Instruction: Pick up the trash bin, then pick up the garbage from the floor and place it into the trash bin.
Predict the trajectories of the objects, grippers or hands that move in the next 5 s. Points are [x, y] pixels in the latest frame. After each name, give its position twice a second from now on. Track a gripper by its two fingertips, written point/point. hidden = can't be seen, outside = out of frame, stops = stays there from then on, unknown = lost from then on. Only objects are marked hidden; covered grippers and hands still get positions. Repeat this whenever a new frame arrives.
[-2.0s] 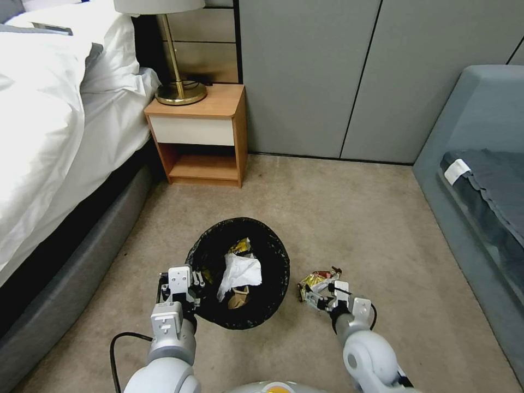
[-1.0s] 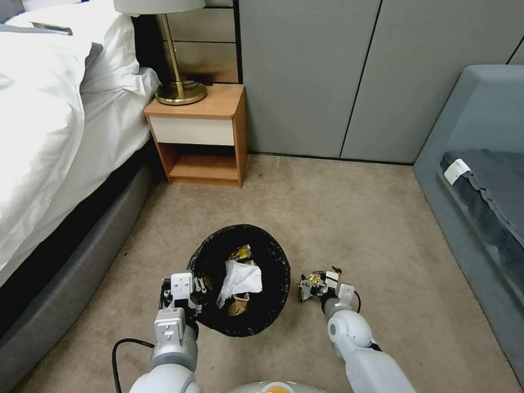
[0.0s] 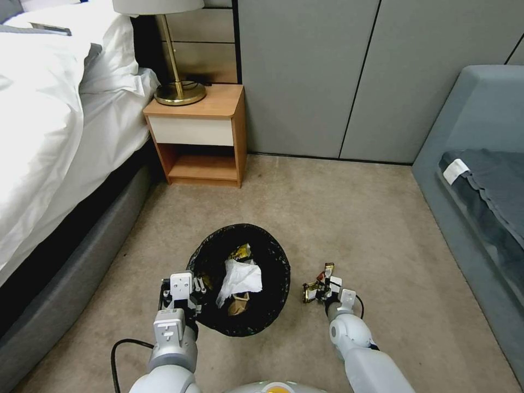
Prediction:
crumpled yellow snack wrapper: [319, 284] [324, 282] [319, 206] [238, 276] [242, 276] [244, 277] [243, 279] [243, 283] [239, 286] [237, 285] [235, 283]
robot's right gripper: [320, 284]/[320, 284] [327, 278]/[327, 278] [322, 201]/[321, 201] [240, 274]/[240, 274] [242, 276]/[241, 276] [249, 268]/[243, 273] [256, 259]/[235, 277] [260, 251]/[226, 281] [302, 217]/[259, 240] [354, 221]/[309, 228] [352, 219]/[307, 227]

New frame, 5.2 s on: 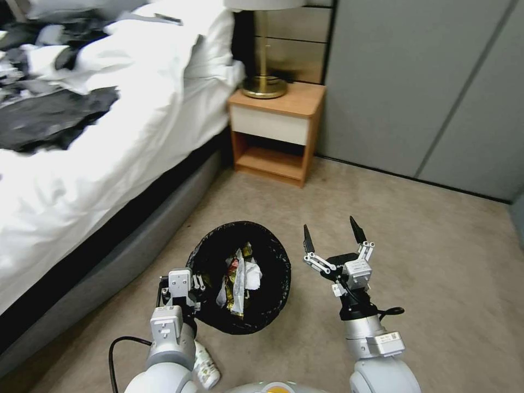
clear bottle with green label: hidden hidden [332, 294] [332, 294] [332, 294] [331, 293] [324, 266] [314, 220] [275, 228] [243, 268] [249, 272]
white drink bottle: [202, 363] [225, 353] [243, 345] stops
robot's right gripper: [350, 219]/[306, 227] [348, 221]/[304, 230] [351, 225]/[309, 231] [354, 279]/[322, 272] [347, 297]/[319, 290] [340, 288]/[320, 283] [336, 288]/[329, 286] [337, 245]/[332, 243] [264, 224]/[257, 230] [239, 268]/[234, 273] [252, 262]/[236, 275]

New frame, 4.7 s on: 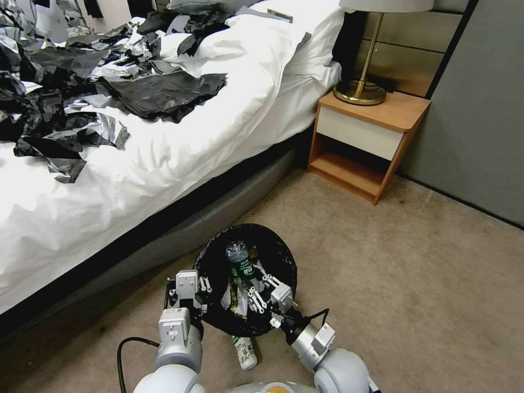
crumpled yellow snack wrapper: [240, 288] [238, 290] [231, 289] [225, 293] stops
clear bottle with green label: [244, 271] [252, 273] [258, 276] stops
white drink bottle: [243, 345] [243, 345] [243, 345] [244, 344] [249, 343] [270, 340] [295, 343] [314, 349] [328, 350] [325, 334] [323, 318]
robot's right gripper: [245, 266]/[238, 272] [258, 257]/[234, 277] [279, 219]/[239, 247] [356, 194]/[309, 204] [344, 219]/[301, 229] [343, 218]/[301, 228] [345, 218]/[304, 228] [353, 222]/[311, 231] [360, 223]/[318, 227] [358, 222]/[317, 227] [356, 240]/[317, 241]

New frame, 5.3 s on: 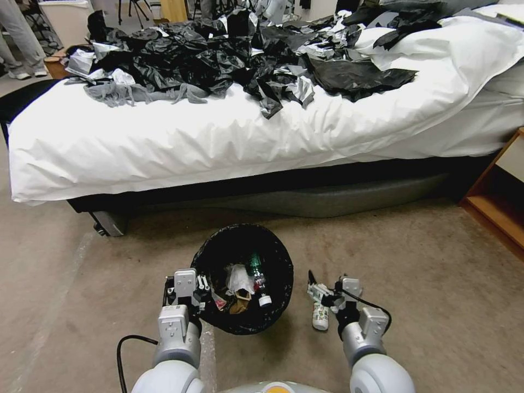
white drink bottle: [321, 308] [321, 308] [322, 307] [324, 306] [332, 275] [317, 261] [287, 263] [257, 265] [233, 272] [221, 276] [219, 274]
robot's right gripper: [344, 275]/[310, 272] [337, 303]/[307, 300] [337, 305]/[311, 302] [330, 306]/[319, 305] [333, 295]/[329, 294] [300, 219]/[295, 222] [253, 274]/[249, 278] [253, 265]/[247, 269] [262, 257]/[238, 277] [289, 219]/[247, 247] [346, 218]/[301, 228]

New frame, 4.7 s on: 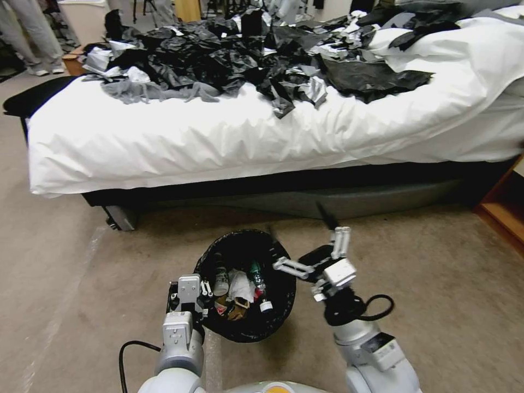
trash bin with black liner: [245, 286] [243, 283] [241, 281] [240, 280] [239, 279] [238, 279] [238, 279] [240, 284] [248, 299] stops
crumpled yellow snack wrapper: [224, 301] [222, 300] [221, 298] [220, 297] [219, 297] [218, 296] [218, 296] [220, 302] [228, 320] [235, 323] [240, 324]
clear bottle with green label: [260, 285] [258, 282] [256, 279] [255, 278] [255, 278] [254, 277] [254, 276] [255, 281] [265, 301] [269, 305] [268, 304]
white drink bottle: [220, 276] [219, 274] [217, 271] [216, 270] [215, 269] [214, 269] [214, 269] [215, 276] [226, 298] [231, 309] [234, 316]
robot's left gripper: [199, 267]/[200, 267] [196, 265]/[196, 265] [195, 263]/[195, 263] [193, 263]/[193, 263] [193, 263]/[193, 263] [192, 262]/[192, 262] [192, 263]/[193, 263] [193, 264]/[193, 264] [205, 287]/[205, 287] [210, 293]/[211, 293] [204, 285]/[223, 282]
robot's right gripper: [322, 204]/[274, 226] [345, 222]/[302, 231] [346, 219]/[303, 229] [345, 218]/[302, 228] [346, 218]/[303, 228] [345, 219]/[302, 230] [344, 219]/[302, 230] [345, 220]/[302, 231] [344, 223]/[302, 235] [343, 227]/[301, 240] [339, 235]/[297, 249]

